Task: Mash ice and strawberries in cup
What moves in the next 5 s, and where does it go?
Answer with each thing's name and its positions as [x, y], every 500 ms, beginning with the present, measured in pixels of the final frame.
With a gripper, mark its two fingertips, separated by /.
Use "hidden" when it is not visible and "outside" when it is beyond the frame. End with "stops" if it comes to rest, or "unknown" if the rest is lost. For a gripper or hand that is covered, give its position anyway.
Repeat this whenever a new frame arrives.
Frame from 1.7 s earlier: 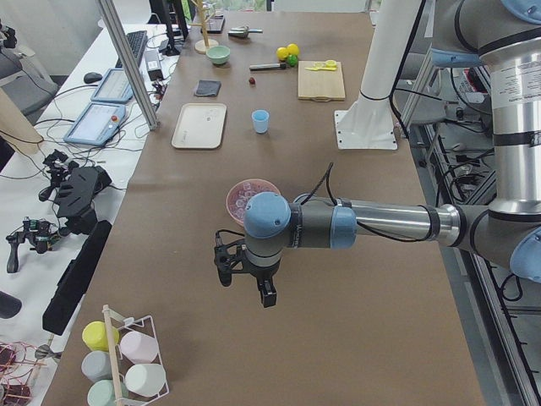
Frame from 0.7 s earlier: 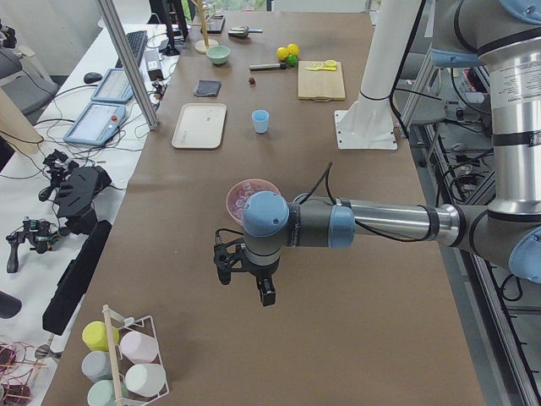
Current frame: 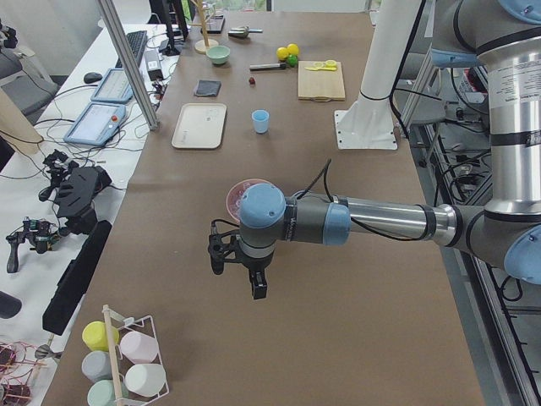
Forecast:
robot's left gripper: [255, 293]/[251, 262] [235, 277]/[237, 246] [221, 243]/[232, 216] [232, 226]/[241, 203] [245, 209]/[251, 189] [252, 209]/[259, 190] [255, 210]/[261, 192] [256, 209]/[262, 193] stops

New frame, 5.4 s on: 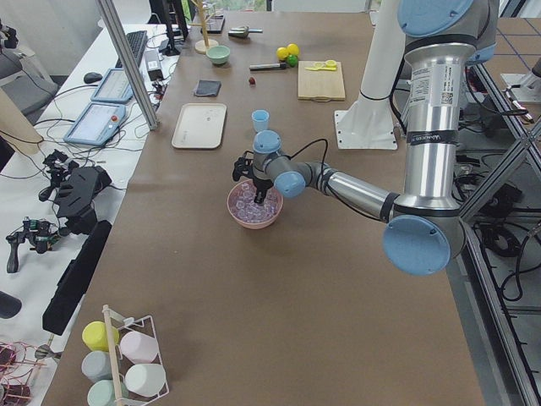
clear ice cube: [258, 203] [255, 191] [253, 179] [255, 163] [261, 144] [266, 125] [267, 118] [265, 116] [264, 114] hidden hidden
robot's left gripper: [260, 205]/[263, 199] [260, 201]/[262, 195] [257, 186]/[260, 179] [252, 158]/[254, 152] [258, 139]/[259, 133] [267, 124]/[268, 119] [267, 116]/[268, 111] [266, 115]/[267, 110] [264, 115]/[264, 109] [263, 116]/[264, 102] [266, 127]/[269, 111]

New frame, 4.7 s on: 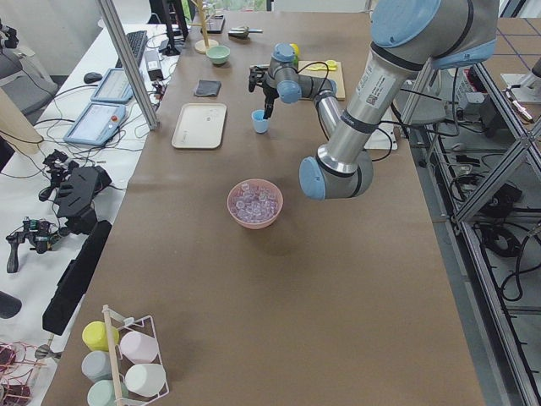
robot's left gripper: [265, 120]/[267, 104] [264, 133]/[268, 118] [249, 156]/[258, 141] [244, 179]/[254, 162] [248, 202]/[259, 185] [249, 210]/[259, 193] [250, 214]/[260, 197] [251, 215]/[261, 198] [251, 209]/[259, 192] [252, 209]/[261, 192] [255, 210]/[264, 193]

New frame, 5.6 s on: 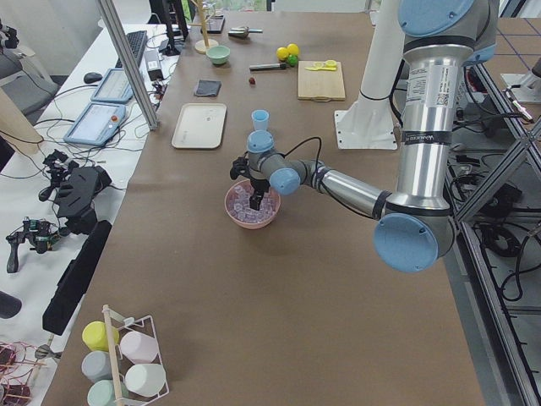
robot's left gripper: [257, 210]/[266, 194] [257, 210]/[265, 194] [258, 207]/[264, 197] [260, 201]/[260, 200] [259, 196]/[259, 196] [246, 197]/[252, 187] [234, 196]/[242, 182] [232, 195]/[241, 184] [233, 193]/[242, 183] stops

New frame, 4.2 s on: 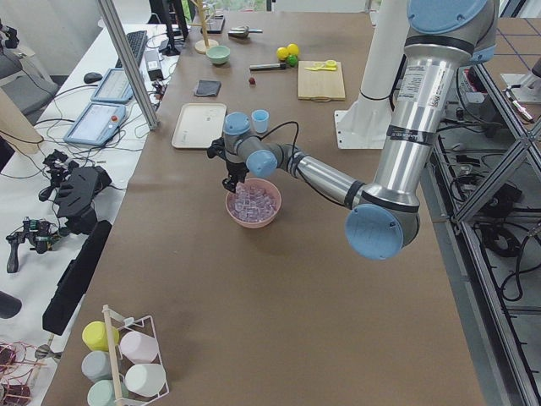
clear ice cube: [238, 191] [238, 191] [237, 191] [236, 191] [235, 183] [234, 174] [233, 166] [242, 149] [253, 131] [263, 114] hidden
robot's left gripper: [233, 193]/[242, 183] [235, 193]/[244, 184] [236, 193]/[244, 185] [236, 194]/[244, 186] [237, 191]/[242, 187] [237, 186]/[241, 182] [237, 170]/[240, 166] [247, 141]/[248, 135] [259, 120]/[259, 114] [262, 113]/[262, 108] [263, 116]/[262, 104]

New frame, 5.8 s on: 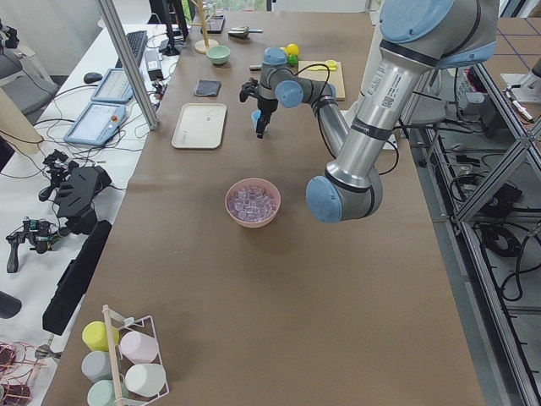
robot's left gripper: [261, 137]/[267, 124] [247, 163]/[258, 149] [240, 187]/[253, 173] [234, 198]/[247, 183] [232, 207]/[245, 192] [235, 208]/[246, 192] [236, 209]/[246, 192] [235, 209]/[244, 192] [234, 209]/[243, 192] [238, 204]/[244, 195] [239, 200]/[244, 190]

